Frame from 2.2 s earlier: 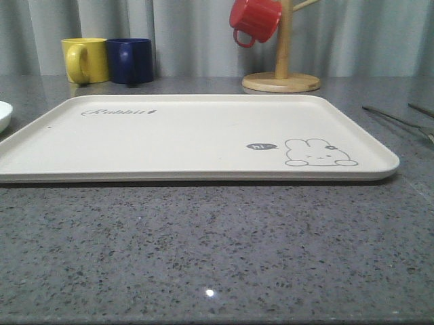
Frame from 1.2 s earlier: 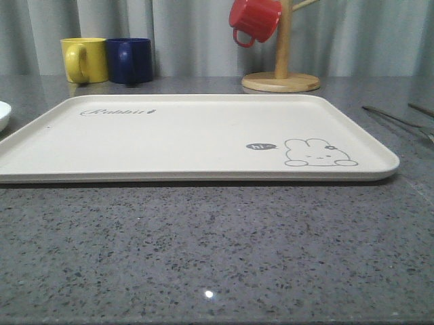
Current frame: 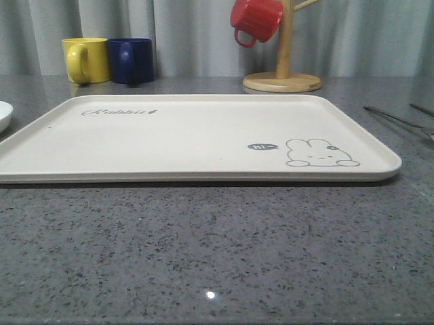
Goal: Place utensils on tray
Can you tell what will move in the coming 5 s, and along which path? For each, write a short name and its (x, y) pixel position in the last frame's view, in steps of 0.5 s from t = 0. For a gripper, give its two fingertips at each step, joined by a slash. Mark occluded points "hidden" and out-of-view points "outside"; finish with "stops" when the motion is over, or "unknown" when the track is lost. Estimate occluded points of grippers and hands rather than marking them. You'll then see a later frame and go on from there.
white plate: (3, 116) (3, 116) (5, 113) (40, 113) (82, 114) (107, 119) (110, 127) stops
robot's left gripper: outside outside outside outside (12, 65)/(13, 65) (22, 95)/(26, 94) (9, 77)/(17, 76) outside outside stops

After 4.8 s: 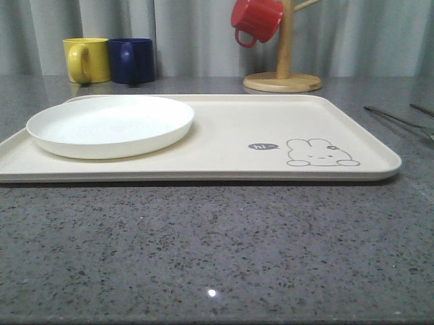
metal fork: (409, 124) (409, 124) (409, 124) (409, 124) (409, 124) (402, 113) (316, 90) (241, 119) (236, 126) (236, 130) (236, 130)
robot's right gripper: outside outside outside (430, 75)/outside (389, 135)/(417, 135) (392, 121)/(396, 121) (279, 87)/(284, 87) (230, 125)/(234, 126) (221, 124)/(235, 127) (233, 100)/(265, 103) (375, 71)/(408, 68)

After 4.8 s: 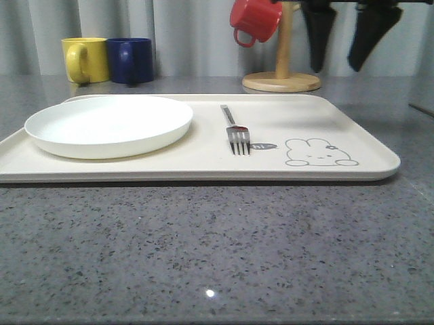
pair of metal chopsticks: (426, 112) (426, 112) (425, 106) (425, 101) (424, 95) (377, 107) (330, 119) (283, 131) stops
robot's right gripper: (325, 73)/(358, 71) (424, 71)/outside outside outside outside (362, 74)/(373, 73) (280, 130)/(292, 132) (270, 138)/(293, 141) (302, 79)/(338, 80) outside outside

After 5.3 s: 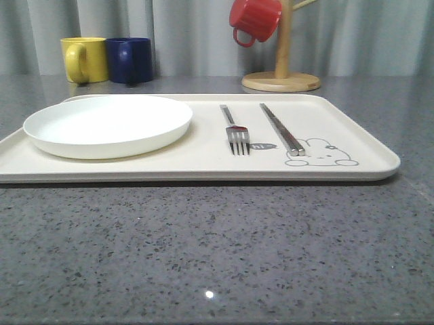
metal spoon: hidden hidden (407, 73) (336, 116) (330, 126) stops
robot's right gripper: outside outside (391, 82)/(395, 82) (322, 126)/(326, 127) (319, 130)/(324, 131) (307, 109)/(328, 113) (416, 54)/(416, 54) outside outside outside outside

